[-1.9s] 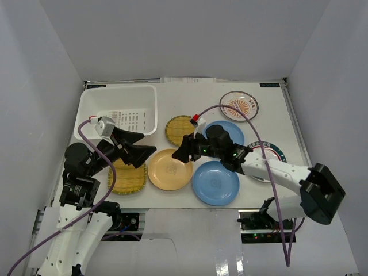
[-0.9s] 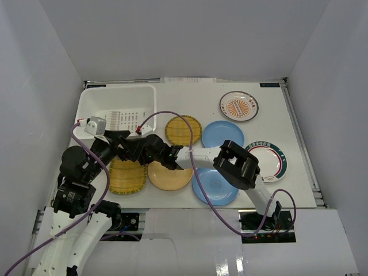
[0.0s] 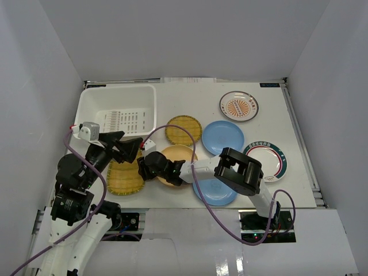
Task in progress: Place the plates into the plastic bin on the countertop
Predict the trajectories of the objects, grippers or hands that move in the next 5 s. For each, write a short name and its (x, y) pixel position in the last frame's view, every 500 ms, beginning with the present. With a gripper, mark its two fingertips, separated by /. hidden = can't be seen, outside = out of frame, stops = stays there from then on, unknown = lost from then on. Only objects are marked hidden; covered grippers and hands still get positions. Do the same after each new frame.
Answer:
oblong woven bamboo plate: (125, 172) (128, 176) (127, 137) (119, 86) (121, 113) (124, 121) stops
yellow plastic plate: (177, 166) (174, 165) (173, 165) (173, 165) (173, 165) (173, 165) (172, 165) (173, 151) (161, 130) (139, 123) (129, 120)
robot's left gripper: (124, 131)/(142, 137) (120, 130)/(138, 134) (106, 121)/(125, 124) (121, 137)/(137, 136) (130, 158)/(143, 152) (142, 178)/(154, 169) (151, 173)/(154, 172) (149, 170)/(149, 170) (136, 111)/(136, 111) (103, 117)/(103, 117) (103, 122)/(107, 120)
robot's right gripper: (139, 171)/(145, 168) (142, 167)/(142, 167) (144, 125)/(145, 124) (132, 83)/(132, 83) (129, 107)/(135, 105) (135, 105)/(148, 101) (189, 146)/(193, 144) (197, 174)/(208, 168) (199, 192)/(210, 184) (199, 196)/(206, 188) (192, 193)/(200, 184)

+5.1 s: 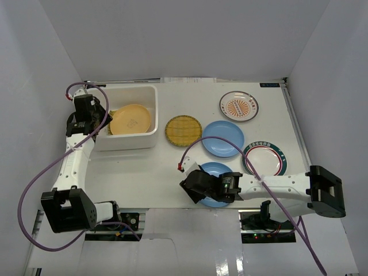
blue plastic plate: (213, 185) (199, 165) (166, 122) (123, 104) (115, 122) stops
blue plastic plate: (223, 139) (223, 139) (223, 139) (223, 139) (223, 139) (223, 139) (223, 139) (223, 140) (220, 143) (191, 129) (121, 108)
robot's left gripper: (102, 122)/(109, 116) (115, 113)/(129, 109) (106, 105)/(124, 112) (48, 121)/(64, 127) (82, 103)/(99, 108) (132, 96)/(144, 94) (195, 145)/(210, 142) (200, 145)/(212, 142) (197, 146)/(197, 146) (161, 110)/(161, 110) (100, 118)/(100, 118)
robot's right gripper: (190, 193)/(198, 183) (194, 187)/(194, 187) (151, 138)/(151, 138) (109, 122)/(109, 122) (109, 130)/(115, 117) (163, 117)/(164, 115) (229, 146)/(235, 145) (228, 154)/(236, 152) (221, 154)/(233, 151) (220, 131)/(235, 127) (205, 128)/(220, 127)

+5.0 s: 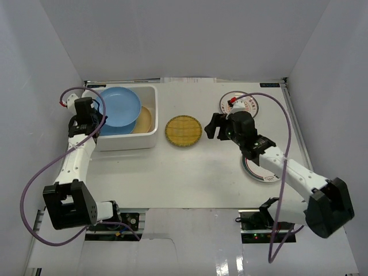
blue plastic plate: (118, 107) (120, 119) (119, 121) stops
round woven bamboo plate: (183, 131) (183, 131) (187, 134) (169, 100) (129, 110) (119, 121) stops
orange sunburst patterned plate: (239, 106) (239, 106) (239, 106) (239, 106) (239, 106) (239, 106) (239, 106) (239, 106) (237, 107) (229, 114) (216, 131)
robot's left gripper: (100, 118)/(100, 118) (97, 127)/(110, 114) (140, 111)/(153, 110) (145, 126)/(154, 142) (137, 122)/(149, 129) (141, 122)/(153, 119) (196, 126)/(212, 125) (217, 120)/(228, 117) (217, 108)/(217, 108) (210, 113)/(210, 113) (194, 131)/(194, 131)
robot's right gripper: (205, 128)/(220, 127) (195, 136)/(204, 140) (199, 136)/(200, 136) (199, 97)/(200, 97) (137, 105)/(138, 105) (153, 102)/(158, 101) (230, 135)/(230, 135) (238, 156)/(238, 156) (239, 159)/(239, 159) (238, 156)/(246, 157) (251, 152)/(265, 160)

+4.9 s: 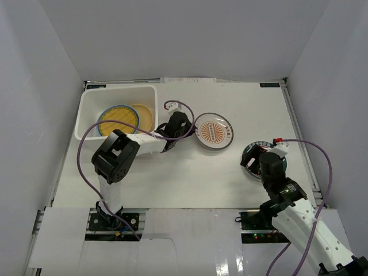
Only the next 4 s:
orange sunburst patterned plate: (213, 131) (223, 132) (225, 126) (153, 87) (135, 104) (122, 121) (120, 121) hidden hidden
green-rimmed white plate: (265, 162) (265, 162) (261, 157) (245, 146) (196, 126) (149, 110) (123, 112) (118, 120) (118, 121)
robot's left gripper: (195, 127)/(195, 127) (202, 129)/(202, 129) (201, 119)/(201, 119) (129, 90)/(129, 90) (105, 118)/(105, 118) (94, 129)/(105, 115) (94, 98)/(110, 89) (121, 105)/(135, 104) (129, 105)/(142, 112)
robot's right gripper: (244, 155)/(259, 161) (290, 160)/(299, 175) (273, 168)/(275, 173) (262, 155)/(262, 155) (225, 117)/(225, 117) (171, 101)/(171, 101) (141, 102)/(141, 102) (140, 97)/(155, 96) (217, 134)/(232, 126)

